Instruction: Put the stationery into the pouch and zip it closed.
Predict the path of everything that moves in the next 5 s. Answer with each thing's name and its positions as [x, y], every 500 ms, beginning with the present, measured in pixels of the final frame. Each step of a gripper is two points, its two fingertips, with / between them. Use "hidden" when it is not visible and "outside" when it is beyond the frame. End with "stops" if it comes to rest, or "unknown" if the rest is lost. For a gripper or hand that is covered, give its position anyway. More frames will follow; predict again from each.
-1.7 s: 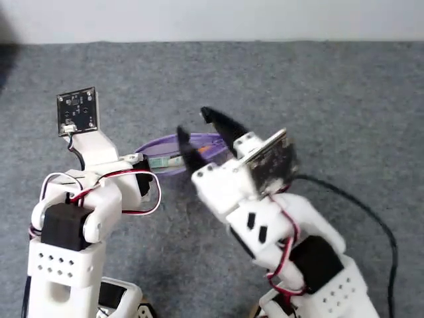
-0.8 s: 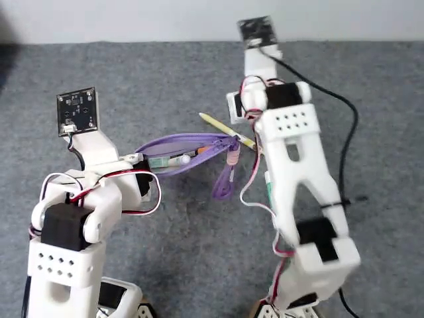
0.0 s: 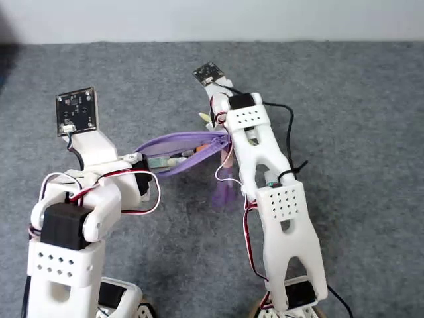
yellow pen: [232, 133] [232, 117] [228, 107] [214, 120] [200, 133] [177, 109] [162, 114] [178, 141] [184, 149] [186, 151] [187, 152]
right gripper: [221, 131]/[232, 126] [224, 117]/[233, 113] [224, 108]/[231, 105] [208, 115]/[217, 112] [191, 123]/[203, 120] [168, 104]/[181, 100] [153, 112]/[165, 105] [168, 141]/[182, 134] [172, 147]/[190, 136] [171, 147]/[193, 131] [179, 147]/[203, 131]

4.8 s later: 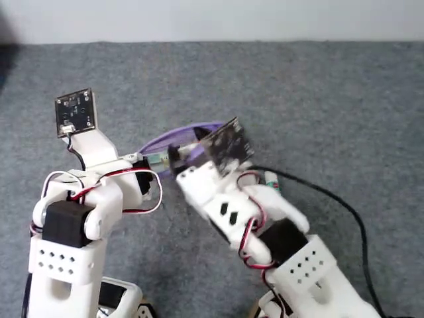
purple-trimmed mesh pouch: [184, 149] [184, 153] [185, 156] stops
green and white glue stick: [274, 195] hidden hidden hidden [273, 196] [273, 197] [273, 198] [267, 192] [254, 177] [233, 166] [206, 158]
right gripper: [171, 146]/[195, 128] [191, 148]/[214, 134] [210, 150]/[232, 141] [242, 157]/[264, 152] [270, 167]/[294, 165] [267, 173]/[288, 172] [264, 180]/[283, 178] [257, 175]/[275, 173] [244, 154]/[265, 151] [223, 145]/[244, 140] [197, 145]/[217, 136]

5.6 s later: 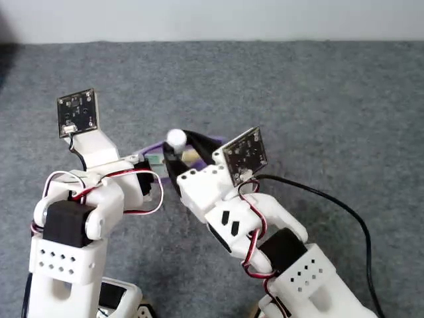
green and white glue stick: [175, 147] [158, 161] [158, 161] [158, 161] [158, 161] [158, 161] [158, 161] [158, 161] [158, 161] [158, 161] [162, 164]
left gripper: [141, 158]/[145, 160] [141, 158]/[145, 160] [141, 158]/[145, 160] [141, 158]/[145, 160] [141, 158]/[145, 160] [141, 158]/[145, 160] [141, 158]/[145, 160] [141, 158]/[145, 160] [141, 158]/[145, 160] [141, 158]/[145, 160] [123, 159]/[159, 155]
right gripper: [166, 144]/[184, 132] [200, 157]/[224, 143] [227, 167]/[248, 159] [221, 165]/[241, 156] [219, 160]/[240, 152] [220, 157]/[238, 149] [223, 156]/[239, 149] [224, 158]/[241, 152] [225, 156]/[239, 151] [225, 157]/[237, 152] [233, 150]/[246, 140]

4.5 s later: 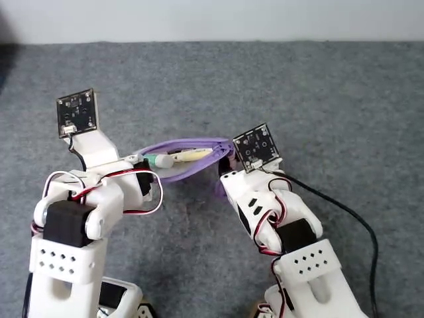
purple-trimmed mesh pouch: [184, 160] [186, 162] [186, 164] [180, 164] [183, 167] [209, 156] [229, 151] [245, 148] [246, 148] [246, 148] [246, 156]
yellow pen: [187, 156] [191, 158] [193, 161] [189, 165] hidden hidden hidden [236, 160] stops
green and white glue stick: [158, 161] [162, 164] [166, 166] [168, 169] hidden hidden hidden hidden [221, 158] [221, 158] hidden
orange-handled tool: [184, 150] hidden hidden hidden hidden hidden [215, 183] [229, 182] [229, 182] [229, 182] hidden
left gripper: [141, 158]/[145, 160] [123, 159]/[159, 155] [116, 166]/[166, 160] [141, 193]/[150, 195] [151, 173]/[158, 175] [187, 132]/[193, 134] [217, 139]/[223, 142] [234, 140]/[239, 143] [240, 179]/[274, 202] [237, 173]/[274, 189] [230, 171]/[260, 185]
right gripper: [225, 157]/[237, 152] [233, 150]/[246, 140] [237, 145]/[251, 131] [225, 150]/[238, 134] [220, 165]/[232, 148] [230, 184]/[242, 168] [267, 172]/[280, 160] [280, 175]/[295, 163] [286, 168]/[300, 154] [286, 167]/[299, 154] [288, 174]/[302, 161]

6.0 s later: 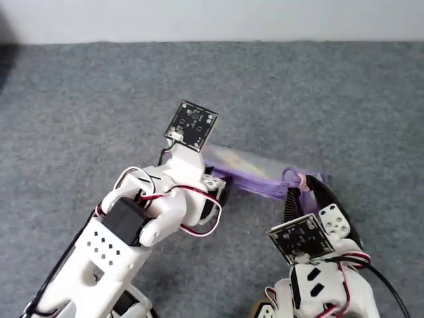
purple-trimmed mesh pouch: [245, 170] [243, 170] [241, 172] [241, 172] [247, 160] [250, 151] [243, 157] [238, 155] [233, 153] stops
yellow pen: [235, 162] [244, 160] [252, 164] [254, 163] [254, 150] [246, 140] [235, 149] [230, 150] [224, 150] stops
green and white glue stick: hidden hidden hidden hidden hidden hidden [225, 159] [219, 161] [214, 163] stops
left gripper: [215, 167]/[233, 176] [218, 164]/[239, 178] [228, 173]/[260, 201] [234, 175]/[265, 199] [241, 172]/[263, 187] [240, 173]/[246, 179] [227, 180]/[233, 188] [221, 179]/[227, 187] [215, 179]/[221, 186] stops
right gripper: [293, 188]/[307, 176] [290, 188]/[304, 176] [279, 191]/[293, 176] [279, 191]/[293, 176] [279, 188]/[293, 174] [288, 176]/[301, 163] [306, 161]/[321, 149] [324, 150]/[340, 141] [342, 139]/[359, 133] [329, 145]/[352, 135] [307, 154]/[338, 141]

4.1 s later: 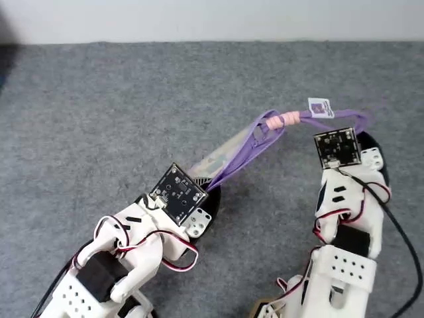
purple-trimmed mesh pouch: [233, 153] [234, 153] [235, 152] [235, 152] [235, 152] [238, 158] [242, 163] [240, 159] [236, 167] [236, 181] [234, 222]
yellow pen: [223, 150] [224, 150] [224, 150] [224, 150] [224, 150] [227, 152] [231, 155] [228, 154] [229, 157] [237, 171] [235, 207]
green and white glue stick: [213, 164] [214, 164] [214, 164] [214, 164] [214, 164] [218, 165] [222, 166] [219, 165] [221, 165] [228, 172] [233, 198]
white pen with pale green cap: hidden hidden hidden hidden hidden hidden hidden hidden hidden [248, 185] [246, 221]
left gripper: [213, 179]/[219, 185] [213, 179]/[219, 185] [213, 179]/[219, 185] [213, 179]/[219, 185] [213, 179]/[219, 185] [216, 180]/[221, 187] [218, 181]/[224, 188] [216, 180]/[222, 188] [207, 176]/[228, 196] [197, 171]/[234, 203] [176, 151]/[222, 178]
right gripper: [346, 137]/[362, 131] [324, 147]/[349, 136] [303, 156]/[335, 142] [282, 160]/[313, 146] [261, 160]/[285, 148] [276, 157]/[293, 146] [301, 146]/[314, 138] [334, 136]/[347, 132] [346, 137]/[364, 135] [339, 149]/[371, 145] [347, 167]/[383, 168]

